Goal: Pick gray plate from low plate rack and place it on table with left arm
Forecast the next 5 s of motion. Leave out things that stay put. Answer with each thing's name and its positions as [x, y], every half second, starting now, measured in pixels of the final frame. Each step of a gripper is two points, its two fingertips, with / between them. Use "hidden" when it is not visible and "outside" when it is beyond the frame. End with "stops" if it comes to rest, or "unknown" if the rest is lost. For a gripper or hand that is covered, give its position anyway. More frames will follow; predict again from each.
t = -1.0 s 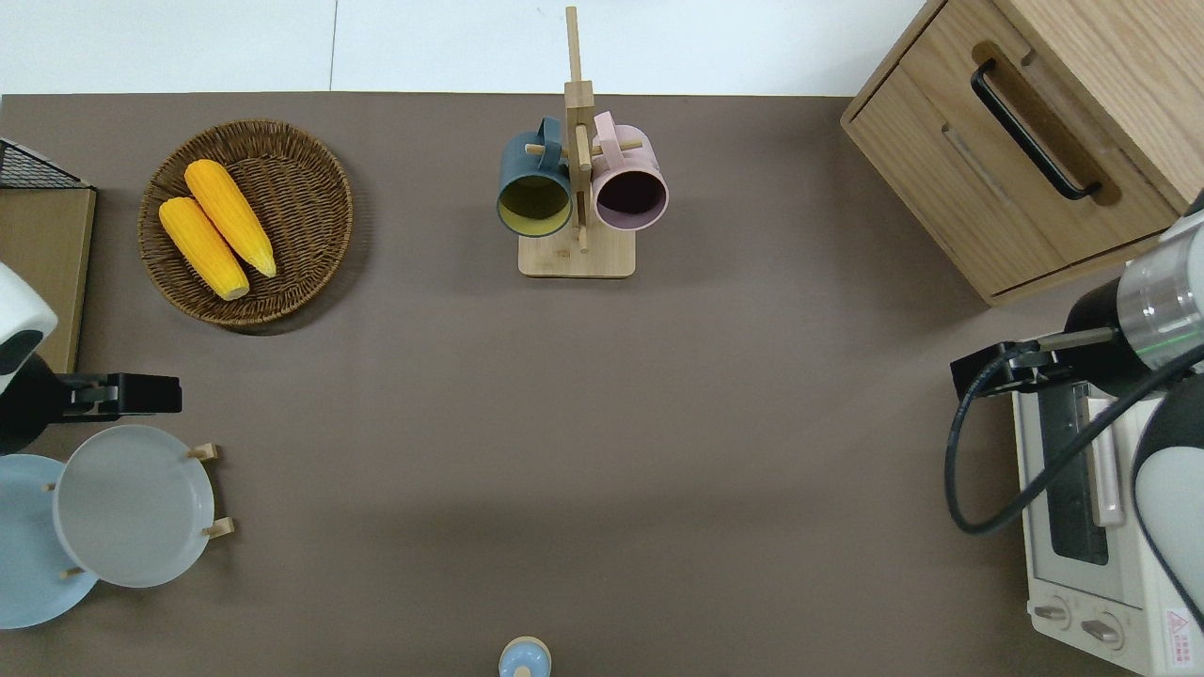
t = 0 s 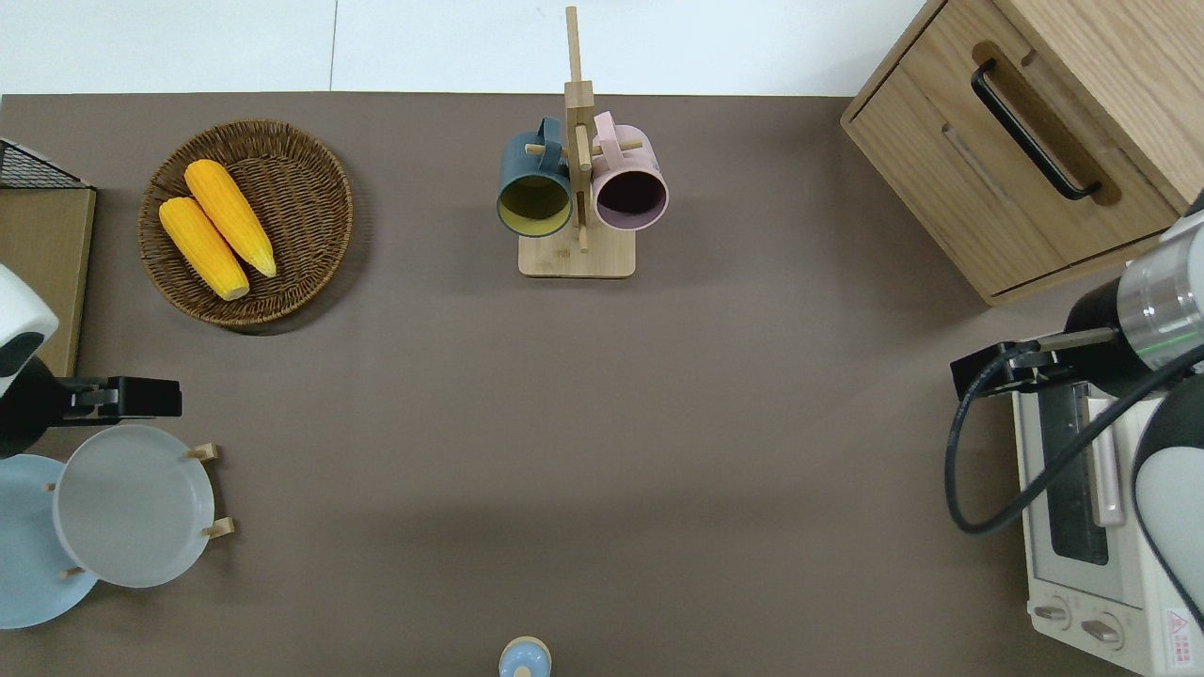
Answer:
gray plate: [134, 506] [134, 506] [134, 506] [134, 506] [134, 506] [134, 506] [134, 506] [135, 507] [126, 510] [126, 507] [159, 488]
left gripper: [177, 399]/[181, 399] [129, 413]/[135, 411] [95, 427]/[102, 425] [108, 443]/[115, 441] [113, 460]/[119, 458] [107, 476]/[107, 475] [101, 488]/[96, 487] [86, 492]/[84, 490] [73, 494]/[72, 493] [67, 493]/[67, 491] [88, 483]/[89, 482]

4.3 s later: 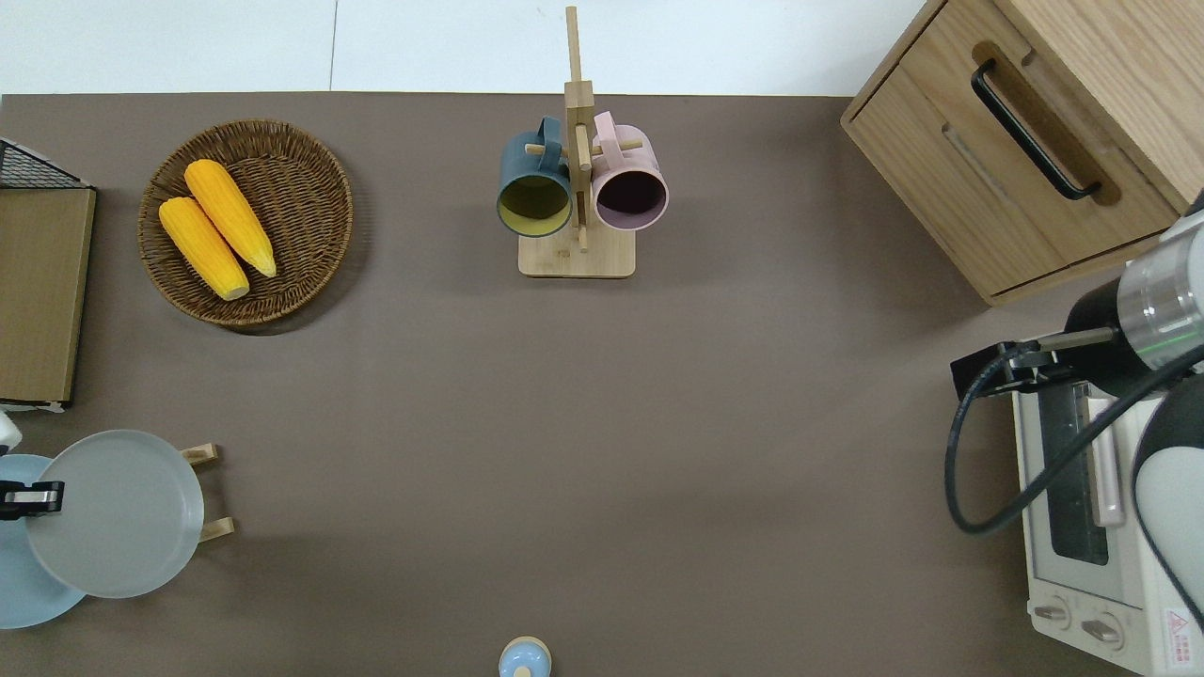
gray plate: [115, 513] [148, 495] [181, 476] [225, 458] [274, 477] [317, 496] [341, 514] [362, 528] [371, 523] [380, 519] [384, 517]
left gripper: [60, 496]/[60, 495] [81, 486]/[82, 485] [102, 476]/[103, 476] [139, 466]/[141, 466] [196, 484]/[198, 484] [247, 501]/[249, 501] [277, 516]/[278, 515] [302, 528]/[302, 526] [315, 521]/[314, 520] [323, 515]/[322, 516] [323, 495]/[321, 497]

